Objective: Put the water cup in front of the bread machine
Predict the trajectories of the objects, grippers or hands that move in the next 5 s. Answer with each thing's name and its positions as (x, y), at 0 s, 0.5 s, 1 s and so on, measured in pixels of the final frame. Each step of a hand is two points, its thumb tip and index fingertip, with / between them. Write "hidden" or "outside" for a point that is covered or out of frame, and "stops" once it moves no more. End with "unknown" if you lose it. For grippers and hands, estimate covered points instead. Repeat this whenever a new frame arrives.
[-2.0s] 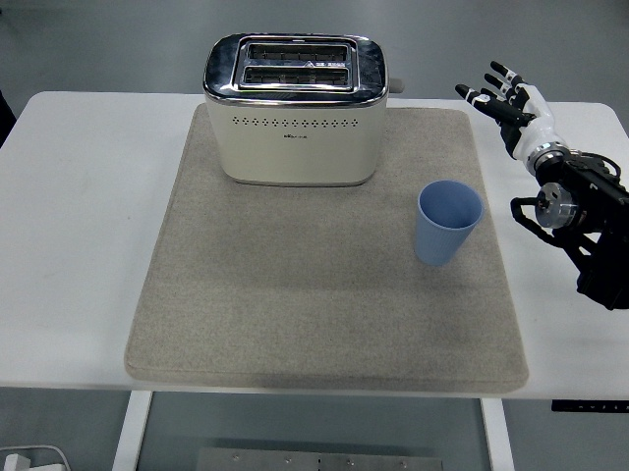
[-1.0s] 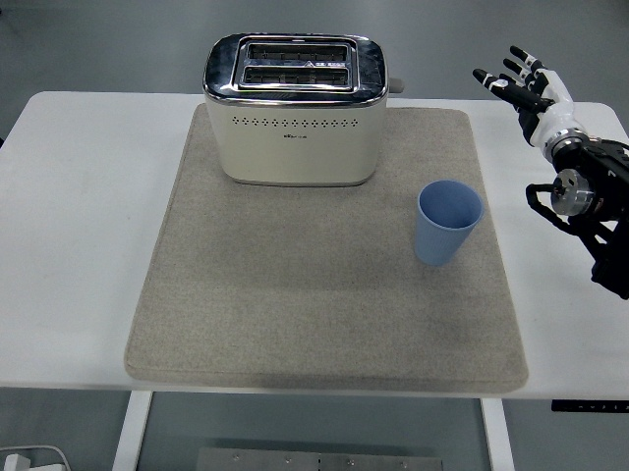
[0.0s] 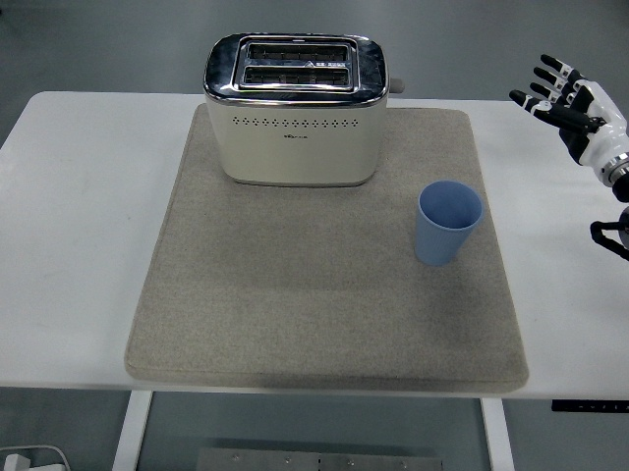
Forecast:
blue plastic cup: (446, 222) (446, 222) (446, 222) (446, 222) (446, 222) (446, 222) (436, 220) (425, 210) (388, 197) (324, 193) (316, 187)
black and white robot hand: (510, 94)/(542, 57) (527, 154)/(553, 105) (509, 230)/(524, 160) (484, 247)/(495, 178) (458, 246)/(471, 178) (436, 245)/(449, 178) (411, 239)/(424, 171) (400, 231)/(407, 171) (362, 216)/(375, 160) (296, 205)/(326, 161) (288, 195)/(321, 156)

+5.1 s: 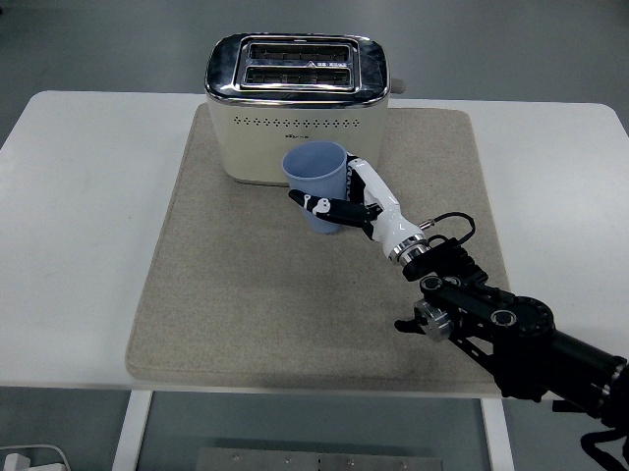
blue plastic cup: (317, 185) (316, 186) (315, 188) (315, 196) (314, 196) (311, 201) (305, 203) (314, 205) (322, 209) stops
black and white robot hand: (289, 193)/(322, 155) (288, 195)/(321, 155) (287, 198)/(320, 157) (286, 207)/(319, 163) (286, 210)/(317, 159) (286, 211)/(308, 150) (279, 208)/(299, 143) (305, 202)/(323, 141) (348, 200)/(364, 134) (412, 171)/(433, 114) (472, 111)/(502, 68)

